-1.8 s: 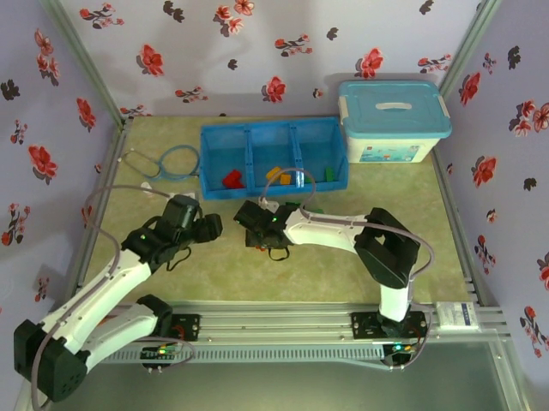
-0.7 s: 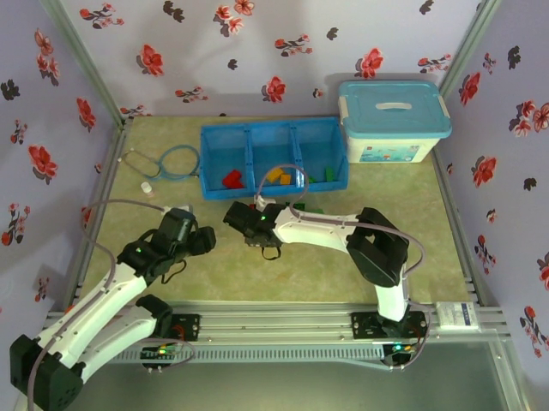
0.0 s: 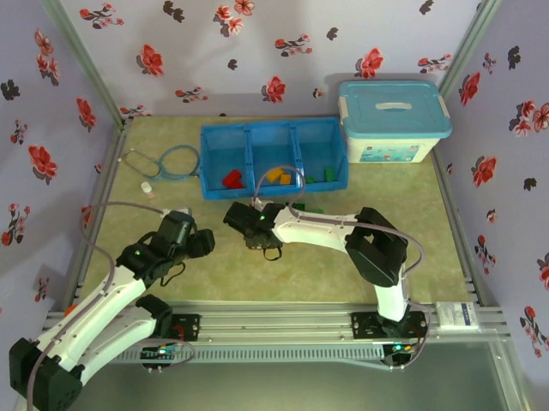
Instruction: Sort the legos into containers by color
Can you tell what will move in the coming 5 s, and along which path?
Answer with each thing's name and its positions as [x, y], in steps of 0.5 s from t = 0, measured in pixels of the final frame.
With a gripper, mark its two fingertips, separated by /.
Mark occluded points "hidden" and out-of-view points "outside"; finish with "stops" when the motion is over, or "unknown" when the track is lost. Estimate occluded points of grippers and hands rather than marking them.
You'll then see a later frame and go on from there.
red lego brick: [253, 244] [264, 253] hidden hidden hidden hidden hidden hidden [227, 176] stops
robot's left gripper: [187, 241]/[208, 237] [188, 242]/[209, 238] [189, 241]/[210, 237] [189, 243]/[210, 239] [189, 243]/[209, 239] [188, 243]/[208, 239] [186, 245]/[207, 241] [188, 247]/[209, 243] [216, 240]/[238, 241] [232, 237]/[250, 239] [237, 233]/[246, 235]
robot's right gripper: [258, 239]/[267, 239] [259, 247]/[275, 246] [260, 249]/[275, 248] [259, 251]/[273, 250] [260, 251]/[269, 250] [238, 213]/[248, 212] [231, 182]/[239, 181] [219, 170]/[243, 167] [243, 175]/[270, 173] [285, 203]/[311, 205] [291, 204]/[316, 207]

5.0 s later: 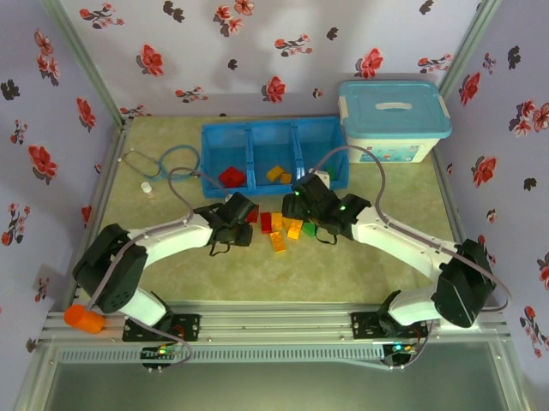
red lego brick: [253, 212] [253, 212] [253, 212] hidden hidden hidden hidden hidden hidden [225, 168] [225, 165]
robot's left gripper: [237, 234]/[246, 235] [224, 184]/[232, 183] [216, 168]/[238, 168] [197, 179]/[218, 177] [181, 212]/[202, 208] [181, 215]/[201, 211] [181, 215]/[200, 212] [181, 220]/[200, 216] [182, 222]/[200, 218] [202, 226]/[222, 226] [242, 221]/[262, 220]
robot's right gripper: [291, 204]/[316, 207] [295, 210]/[320, 214] [288, 220]/[313, 222] [255, 213]/[277, 213] [243, 222]/[260, 220] [248, 221]/[263, 220] [249, 217]/[257, 216] [232, 197]/[240, 196] [229, 168]/[238, 167] [225, 157]/[252, 153] [298, 169]/[328, 171]

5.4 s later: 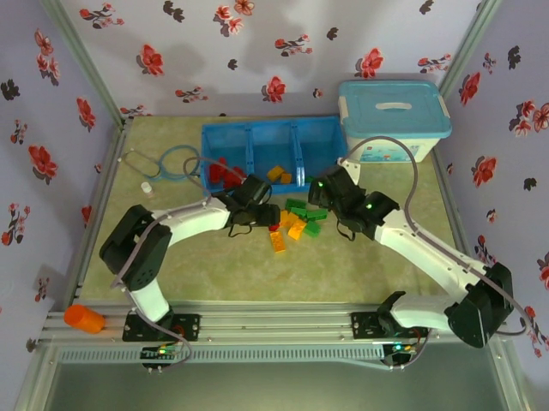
red lego brick: [272, 220] [270, 220] [265, 221] hidden [216, 174] [219, 176] [221, 178] [221, 178] [221, 178] [221, 178] [223, 185]
yellow lego brick: [278, 242] [278, 242] [278, 242] [278, 242] [278, 242] [278, 242] [278, 242] [277, 241] [274, 228] [266, 173] [266, 178]
robot's left gripper: [257, 217]/[275, 217] [261, 218]/[276, 218] [261, 221]/[270, 221] [239, 191]/[248, 190] [222, 169]/[230, 168] [215, 168]/[235, 165] [205, 187]/[225, 184] [195, 222]/[213, 219] [195, 225]/[212, 222] [199, 236]/[215, 234] [206, 236]/[223, 236]
robot's right gripper: [320, 187]/[348, 193] [320, 187]/[348, 192] [321, 189]/[347, 195] [318, 198]/[343, 204] [308, 209]/[333, 214] [301, 215]/[326, 218] [276, 228]/[299, 226] [271, 242]/[286, 239] [265, 222]/[273, 220] [262, 170]/[270, 169] [257, 168]/[283, 164]

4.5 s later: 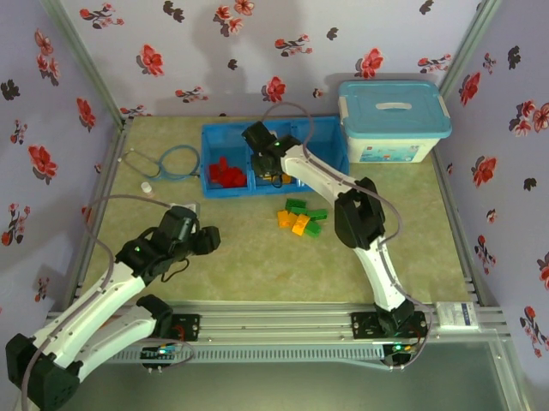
blue three-compartment bin: [275, 157] [276, 166] [277, 176] [278, 180] [274, 175] [270, 168] [270, 166] stops
red lego brick: [233, 175] [234, 183] [235, 190] [236, 193] [234, 188] [230, 179] [230, 176] stops
red lego brick: [215, 172] [216, 182] [217, 192] [218, 196] [216, 190] [213, 180] [214, 177] stops
red lego brick: [223, 164] [226, 174] [228, 183] [229, 187] [227, 181] [223, 171] [224, 168] stops
red lego brick: [221, 178] [223, 185] [224, 192] [225, 195] [223, 192] [221, 187] [221, 185] stops
yellow lego brick: [266, 173] [266, 178] [267, 182] [267, 184] [264, 179] [259, 170] [260, 167] stops
long yellow lego brick: [300, 224] [300, 228] [300, 232] stops
robot's left gripper: [199, 236]/[215, 234] [206, 236]/[223, 236] [234, 228]/[253, 231] [244, 229]/[261, 231] [249, 227]/[265, 229] [240, 218]/[256, 218] [242, 220]/[261, 220] [266, 217]/[284, 219] [273, 217]/[289, 218] [269, 224]/[282, 225] [266, 200]/[275, 201]
robot's right gripper: [262, 170]/[270, 169] [257, 167]/[283, 164] [280, 155]/[313, 154] [291, 188]/[314, 187] [302, 191]/[308, 190] [293, 176]/[300, 176] [291, 180]/[302, 180] [297, 179]/[322, 181] [317, 203]/[342, 206] [323, 207]/[347, 212] [325, 213]/[349, 218]

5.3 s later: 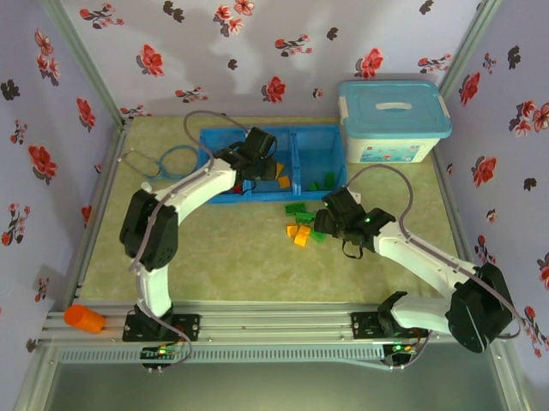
long yellow lego brick: [302, 235] [302, 235] [302, 235] hidden hidden hidden [255, 187] stops
robot's left gripper: [261, 169]/[271, 169] [251, 167]/[271, 168] [220, 199]/[240, 199] [206, 217]/[226, 217] [204, 236]/[222, 235] [201, 244]/[220, 242] [206, 245]/[225, 244] [244, 232]/[268, 236] [273, 230]/[295, 234] [279, 224]/[288, 226] [254, 166]/[263, 167]
robot's right gripper: [323, 221]/[346, 226] [314, 226]/[336, 229] [295, 236]/[312, 237] [296, 236]/[304, 237] [274, 206]/[284, 207] [258, 178]/[267, 178] [251, 171]/[276, 169] [293, 185]/[321, 186] [327, 207]/[353, 212] [332, 210]/[357, 215] [330, 224]/[355, 231]

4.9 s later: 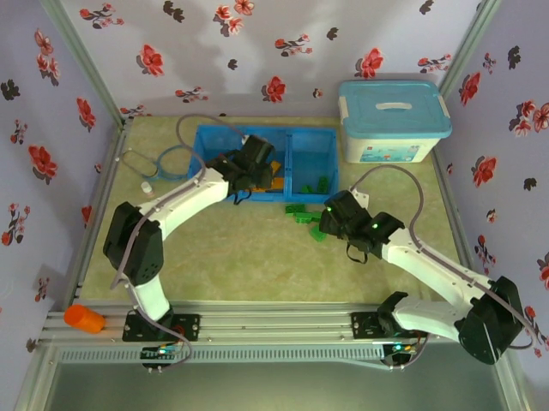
rounded green lego brick: [318, 233] [318, 233] [317, 233] [316, 233] [314, 233] [306, 180] [308, 178] hidden hidden [302, 159] [302, 159]
robot's left gripper: [257, 175]/[266, 175] [248, 162]/[267, 163] [230, 161]/[253, 161] [197, 213]/[220, 212] [189, 219]/[211, 217] [188, 226]/[210, 224] [188, 231]/[210, 229] [198, 230]/[220, 230] [208, 229]/[230, 230] [223, 228]/[244, 230] [232, 220]/[253, 223]
robot's right gripper: [329, 219]/[354, 225] [331, 227]/[356, 234] [319, 235]/[345, 240] [306, 233]/[329, 233] [309, 225]/[318, 225] [300, 163]/[309, 163] [297, 171]/[318, 170] [300, 190]/[321, 188] [317, 203]/[325, 203] [316, 199]/[331, 199] [318, 211]/[333, 212]

